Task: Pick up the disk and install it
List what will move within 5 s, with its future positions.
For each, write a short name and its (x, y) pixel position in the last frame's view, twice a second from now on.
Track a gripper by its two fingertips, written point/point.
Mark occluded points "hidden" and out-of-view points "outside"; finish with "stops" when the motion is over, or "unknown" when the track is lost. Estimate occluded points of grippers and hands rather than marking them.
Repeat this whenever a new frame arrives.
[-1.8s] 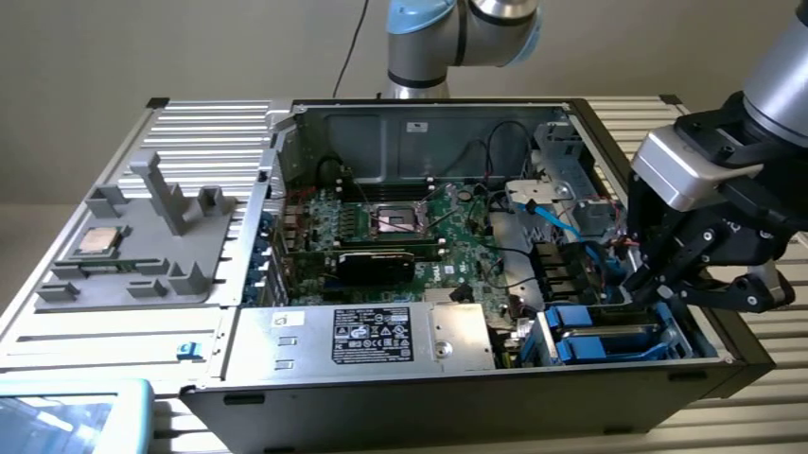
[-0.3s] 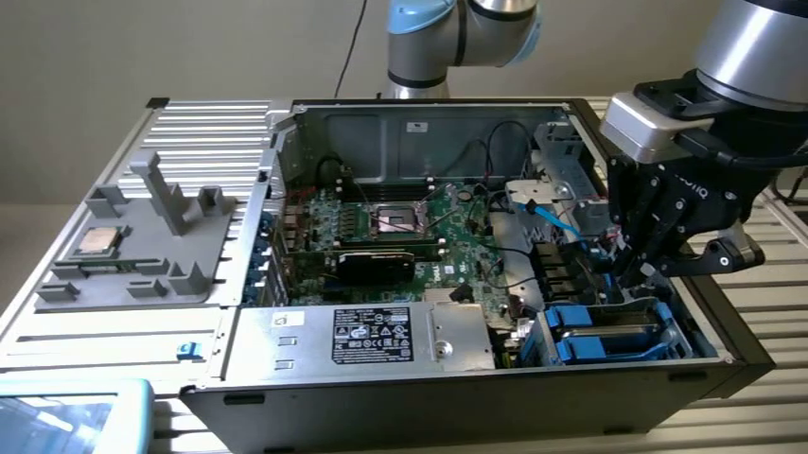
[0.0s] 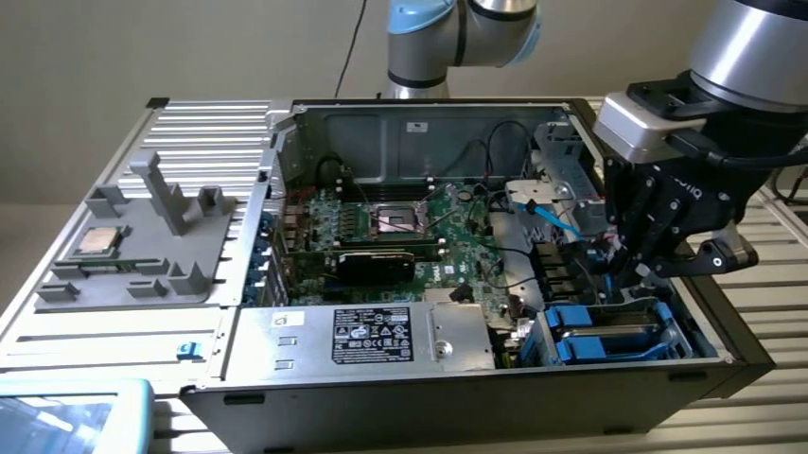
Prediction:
black drive cable connector: (612, 279) (611, 280) (611, 283) (610, 288) (609, 290) (608, 293) (607, 298) (615, 296) (620, 295) stops
gripper: (623, 273)/(628, 278) (620, 273)/(625, 279) (621, 276)/(626, 281) (624, 281)/(629, 286) (624, 283)/(629, 288) (621, 291)/(625, 296) (613, 295)/(618, 300) (619, 293)/(624, 299) (626, 292)/(631, 298) stops

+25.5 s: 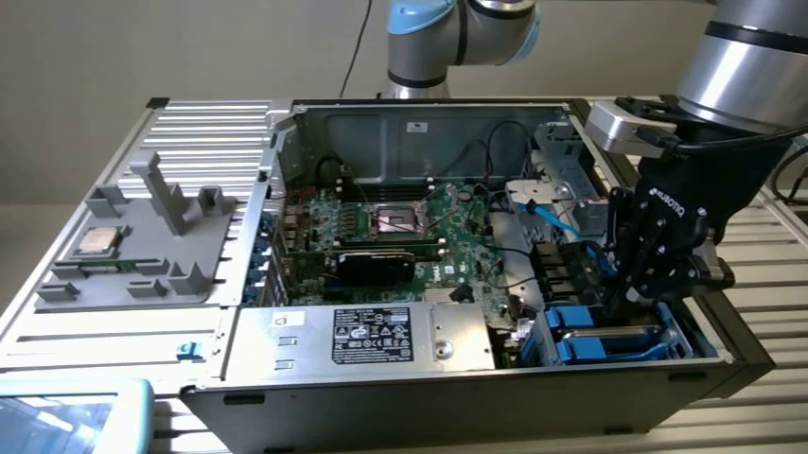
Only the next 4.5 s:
gripper: (618, 305)/(621, 310) (618, 305)/(622, 311) (619, 298)/(627, 310) (631, 289)/(640, 301) (643, 278)/(653, 290) (650, 264)/(661, 276) (646, 254)/(657, 266) (633, 254)/(644, 265) stops

